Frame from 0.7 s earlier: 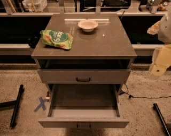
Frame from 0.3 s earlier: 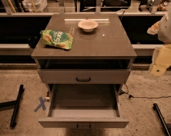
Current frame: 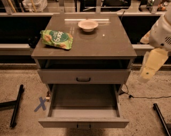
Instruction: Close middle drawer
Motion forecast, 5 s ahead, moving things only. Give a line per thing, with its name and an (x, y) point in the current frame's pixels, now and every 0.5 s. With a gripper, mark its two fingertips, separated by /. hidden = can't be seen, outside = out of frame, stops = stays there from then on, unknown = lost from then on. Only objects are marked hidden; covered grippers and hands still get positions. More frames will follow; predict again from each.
robot gripper: (142, 81)/(141, 41) (131, 99)/(134, 64) (125, 110)/(130, 77) (122, 111)/(126, 93) (118, 118)/(120, 109) (115, 127)/(116, 123) (111, 134)/(113, 129) (110, 133)/(111, 128) (109, 134)/(111, 129) (109, 134)/(111, 131) (107, 135)/(108, 131)

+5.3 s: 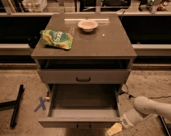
gray drawer with black handle: (84, 107) (84, 106) (84, 105) (84, 101) (84, 98) (84, 97) (84, 94) (84, 91) (84, 88) stops
robot gripper: (107, 135)/(108, 132) (106, 132)/(108, 129) (107, 125)/(107, 123) (106, 121)/(106, 119) (106, 118)/(106, 116) (106, 116)/(106, 113) (105, 112)/(105, 109) (104, 107)/(104, 104) (102, 100)/(102, 97) (101, 97)/(101, 95) (101, 97)/(101, 95)

